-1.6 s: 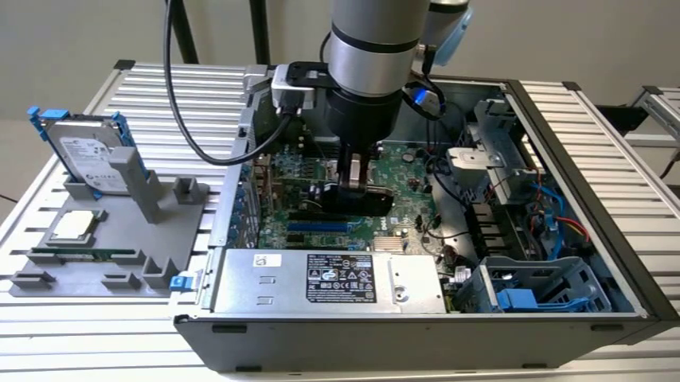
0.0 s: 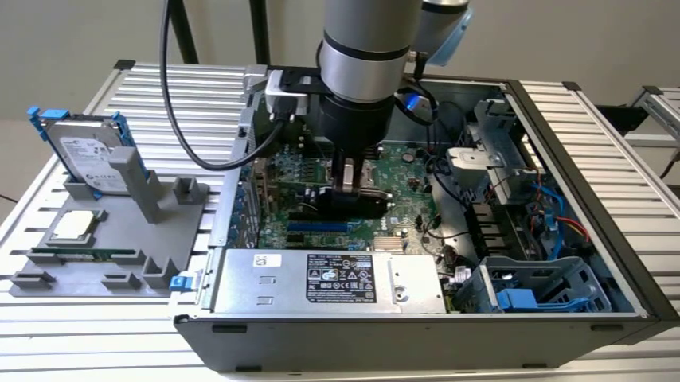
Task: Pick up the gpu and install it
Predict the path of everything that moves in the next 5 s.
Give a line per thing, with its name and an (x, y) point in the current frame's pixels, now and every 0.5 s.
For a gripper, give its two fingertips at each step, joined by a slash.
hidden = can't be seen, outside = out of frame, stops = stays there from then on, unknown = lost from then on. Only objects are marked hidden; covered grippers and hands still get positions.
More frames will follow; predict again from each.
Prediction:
black graphics card: (336, 202) (335, 202) (333, 203) (332, 203) (331, 204) (329, 204) stops
gripper: (341, 201)/(341, 201) (339, 202)/(339, 202) (338, 203)/(338, 203) (337, 203)/(337, 203) (337, 203)/(337, 203) (335, 203)/(335, 203) (333, 204)/(333, 204) (330, 205)/(330, 205) (329, 207)/(329, 207) (330, 207)/(330, 207) (335, 207)/(335, 207)

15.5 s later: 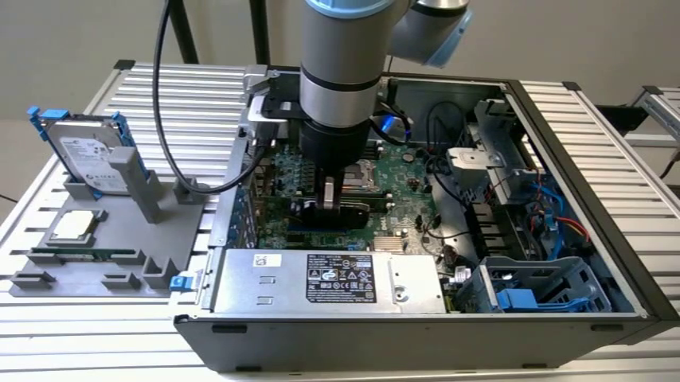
gripper: (326, 213)/(326, 213) (326, 213)/(326, 213) (326, 214)/(326, 214) (326, 215)/(326, 215) (326, 216)/(326, 216) (326, 215)/(326, 215) (325, 214)/(325, 214) (325, 215)/(325, 215) (324, 218)/(324, 218) (324, 218)/(324, 218) (325, 201)/(324, 230)

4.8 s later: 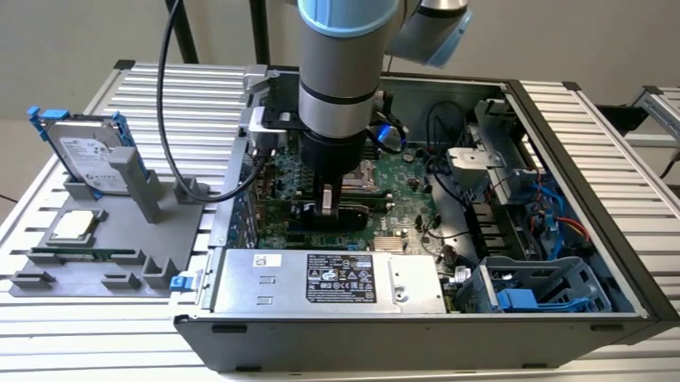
gripper: (324, 218)/(324, 218) (326, 190)/(324, 238) (326, 185)/(324, 233) (327, 174)/(325, 224) (328, 164)/(326, 214) (327, 180)/(327, 199) (327, 190)/(327, 190) stops

